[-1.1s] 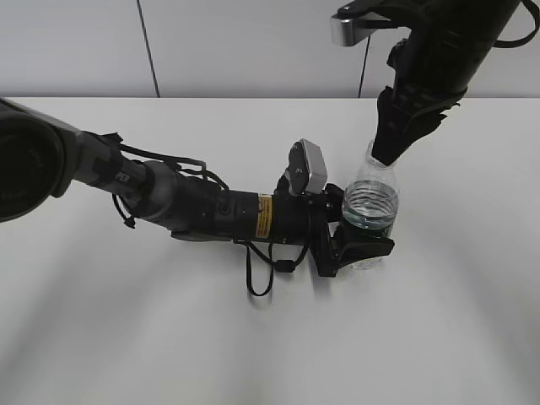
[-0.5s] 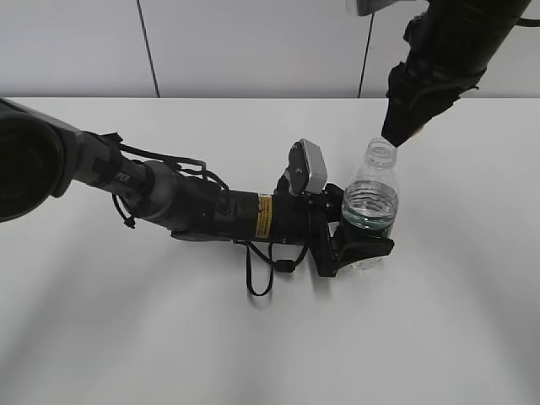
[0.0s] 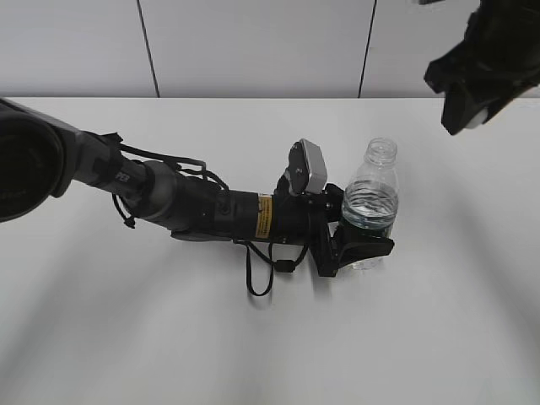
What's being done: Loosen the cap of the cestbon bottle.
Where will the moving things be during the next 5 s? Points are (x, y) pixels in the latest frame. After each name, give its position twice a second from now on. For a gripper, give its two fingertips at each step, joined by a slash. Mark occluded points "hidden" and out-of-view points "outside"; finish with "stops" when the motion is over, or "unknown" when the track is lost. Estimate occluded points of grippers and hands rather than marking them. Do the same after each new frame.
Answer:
white bottle cap with green logo: (473, 116) hidden hidden hidden (459, 272) stops
robot's left gripper: (387, 211)/(398, 242) (387, 211)/(398, 242) (387, 211)/(398, 242) (387, 211)/(398, 242) (387, 211)/(398, 242) (384, 211)/(398, 252) (372, 214)/(384, 257) (334, 207)/(340, 250) (276, 160)/(301, 191) (182, 160)/(225, 183) (150, 178)/(205, 191)
robot's right gripper: (454, 135)/(477, 127) (471, 256)/(495, 250) (454, 278)/(478, 274) (447, 276)/(471, 272) (443, 277)/(474, 271) (442, 264)/(482, 258) (449, 232)/(492, 227) (455, 235)/(499, 231) (474, 219)/(522, 215) (515, 212)/outside outside

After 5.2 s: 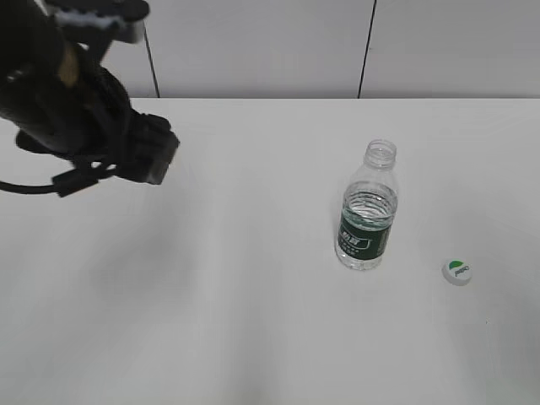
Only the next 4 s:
robot's left gripper: (119, 157)/(175, 174) outside outside stops

